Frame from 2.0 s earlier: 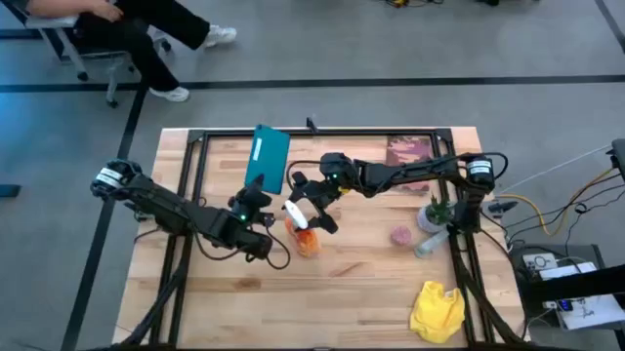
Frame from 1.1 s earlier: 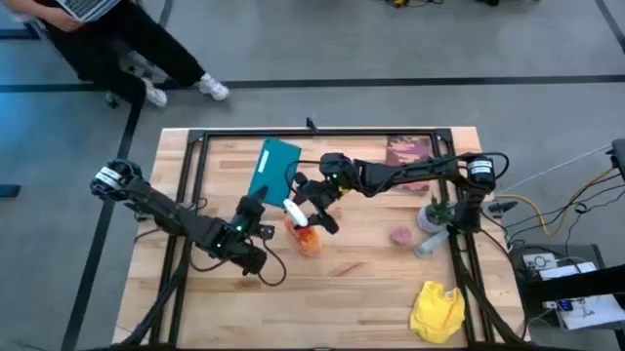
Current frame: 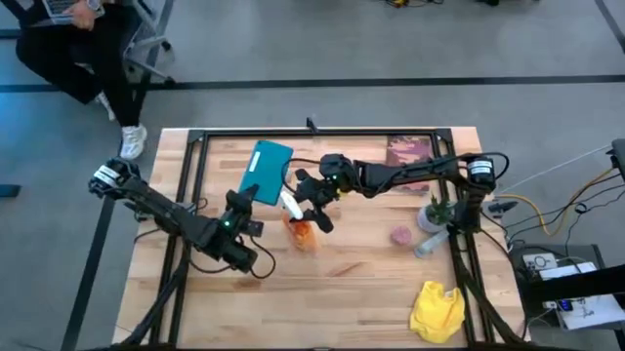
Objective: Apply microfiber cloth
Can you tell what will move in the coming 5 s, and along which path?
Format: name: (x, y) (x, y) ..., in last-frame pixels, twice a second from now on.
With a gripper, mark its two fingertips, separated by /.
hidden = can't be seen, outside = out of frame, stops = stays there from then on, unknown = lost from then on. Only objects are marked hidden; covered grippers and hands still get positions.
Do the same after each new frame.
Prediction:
teal tablet: (266, 173) (262, 172) (257, 189) (257, 203) (263, 208) (267, 212) stops
orange spray bottle: (299, 225) (296, 218) (297, 202) (312, 191) (322, 191) (322, 192) (323, 187) (324, 171) (329, 156) stops
left gripper: (258, 184)/(256, 190) (253, 183)/(252, 188) (250, 196)/(253, 200) (251, 207)/(254, 210) (255, 213)/(259, 215) (258, 215)/(262, 218) stops
right gripper: (282, 203)/(291, 221) (281, 197)/(286, 212) (290, 185)/(291, 196) (308, 174)/(305, 183) (321, 163)/(320, 186) (342, 178)/(341, 206) (326, 214)/(321, 240) (322, 194)/(327, 196) (335, 180)/(341, 183) (357, 234)/(355, 256) (395, 273)/(395, 292)

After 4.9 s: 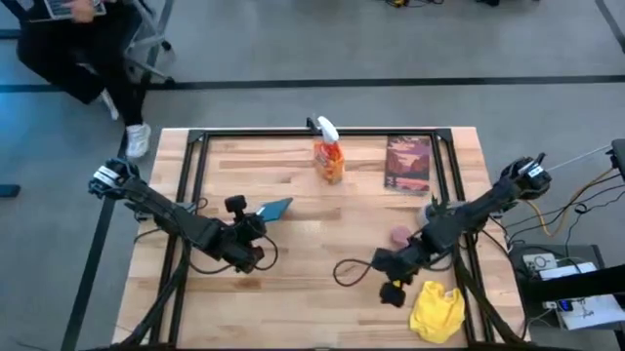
yellow microfiber cloth: (436, 312) (436, 312) (406, 305) (375, 298) (347, 290) (330, 280) (312, 270) (298, 256) (289, 238) (279, 221) (274, 207)
right gripper: (388, 268)/(386, 289) (424, 292)/(430, 308) (397, 289)/(402, 301) (369, 286)/(374, 293) (344, 281)/(348, 286) (327, 273)/(329, 278) (310, 265)/(311, 270) (297, 255)/(298, 258) (291, 240)/(294, 241) (286, 226)/(290, 224) (293, 235)/(305, 230)

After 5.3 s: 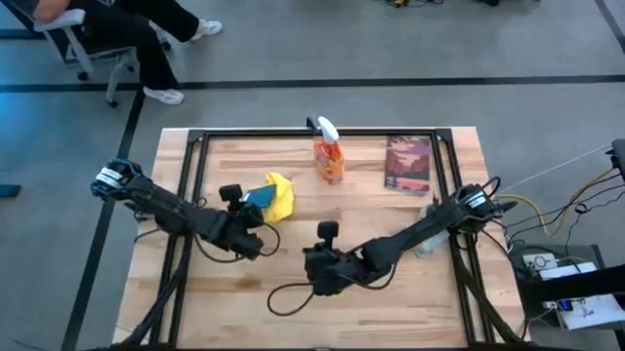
teal tablet: (257, 197) (256, 197) (247, 187) (243, 171) (242, 169) (244, 168) (246, 167) (246, 169) (247, 174) (247, 180) (252, 203)
yellow microfiber cloth: (273, 200) (272, 201) (267, 201) (270, 199) (270, 217) (269, 200) (268, 183) (279, 179) (298, 184) (298, 232) (301, 245)
left gripper: (251, 203)/(255, 207) (248, 200)/(251, 205) (237, 189)/(240, 194) (231, 175)/(234, 179) (231, 174)/(234, 178) (233, 173)/(236, 178) (234, 172)/(237, 177) (234, 174)/(238, 178) (234, 177)/(238, 181) (235, 182)/(239, 186) (241, 201)/(244, 200)
right gripper: (303, 251)/(322, 243) (282, 220)/(290, 235) (264, 197)/(266, 213) (266, 196)/(267, 202) (263, 209)/(265, 214) (261, 194)/(262, 199) (260, 179)/(260, 184) (271, 179)/(273, 182) (290, 185)/(294, 187) (294, 238)/(298, 238) (305, 253)/(309, 251)

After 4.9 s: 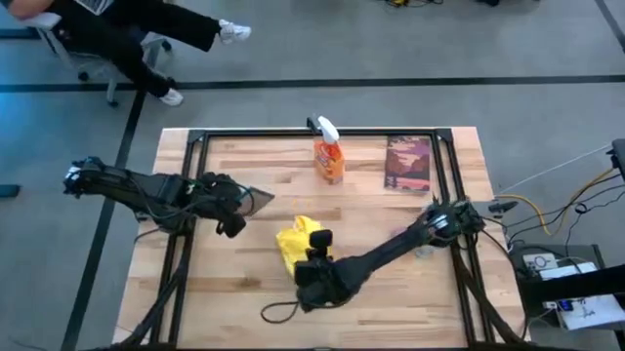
teal tablet: (251, 201) (258, 214) (257, 225) (261, 226) (272, 227) (282, 228) stops
yellow microfiber cloth: (302, 245) (300, 245) (301, 244) (301, 244) (300, 244) (298, 244) (294, 239) (290, 240) (288, 241) (289, 232) (290, 230)
left gripper: (240, 199)/(243, 199) (247, 211)/(249, 208) (249, 221)/(251, 217) (253, 222)/(256, 218) (263, 224)/(266, 220) (273, 225)/(276, 221) stops
right gripper: (306, 252)/(310, 250) (300, 259)/(304, 256) (297, 257)/(300, 254) (298, 252)/(301, 248) (296, 253)/(298, 249) (294, 254)/(296, 250) (285, 238)/(288, 235) (281, 239)/(284, 236) (281, 243)/(284, 240) (282, 230)/(286, 227) (282, 227)/(286, 224)

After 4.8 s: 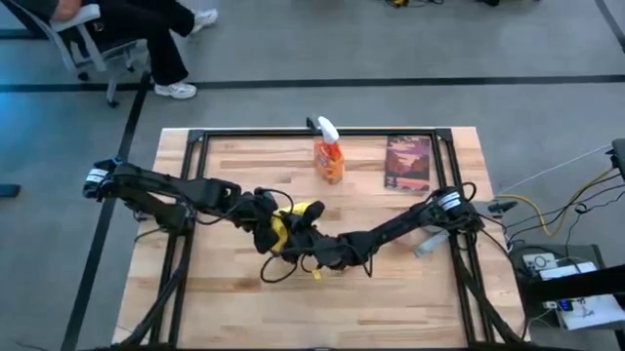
teal tablet: (281, 230) (283, 227) (286, 225) (287, 224) (289, 220) (281, 220) (281, 223) (283, 227) (286, 230) stops
yellow microfiber cloth: (290, 227) (289, 232) (288, 238) (283, 240) (285, 239) (294, 241) stops
left gripper: (272, 227)/(275, 223) (274, 225)/(277, 221) (276, 224)/(279, 220) (277, 223)/(280, 219) (278, 219)/(281, 215) (268, 220)/(270, 216) (269, 225)/(271, 223) (273, 231)/(275, 232) (277, 238)/(279, 241) stops
right gripper: (282, 222)/(286, 219) (282, 232)/(286, 229) (282, 242)/(285, 239) (280, 242)/(283, 239) (284, 240)/(288, 237) (291, 240)/(295, 238) (291, 243)/(294, 243) (290, 247)/(292, 249) (289, 251)/(290, 255) stops

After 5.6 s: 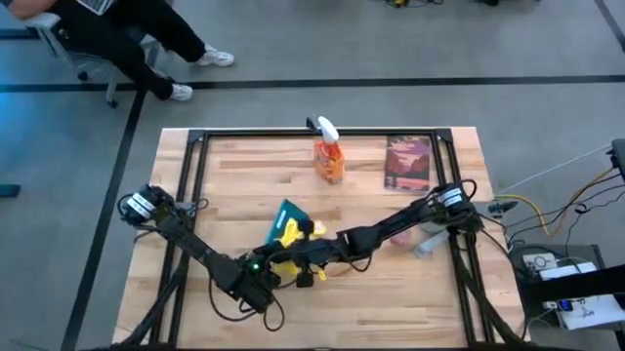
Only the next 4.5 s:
yellow microfiber cloth: (296, 246) (286, 231) (288, 216) (294, 213) (288, 215) (296, 208) (299, 217) (300, 222) (295, 211) (291, 201)
left gripper: (279, 242)/(282, 245) (284, 247)/(287, 250) (287, 250)/(289, 254) stops
right gripper: (286, 251)/(287, 255) (282, 241)/(283, 246) (285, 226)/(286, 230) (289, 220)/(290, 225) (285, 222)/(287, 226) (291, 211)/(292, 216) (293, 223)/(294, 228) (294, 230)/(295, 235) (291, 215)/(292, 220) (287, 200)/(288, 205)

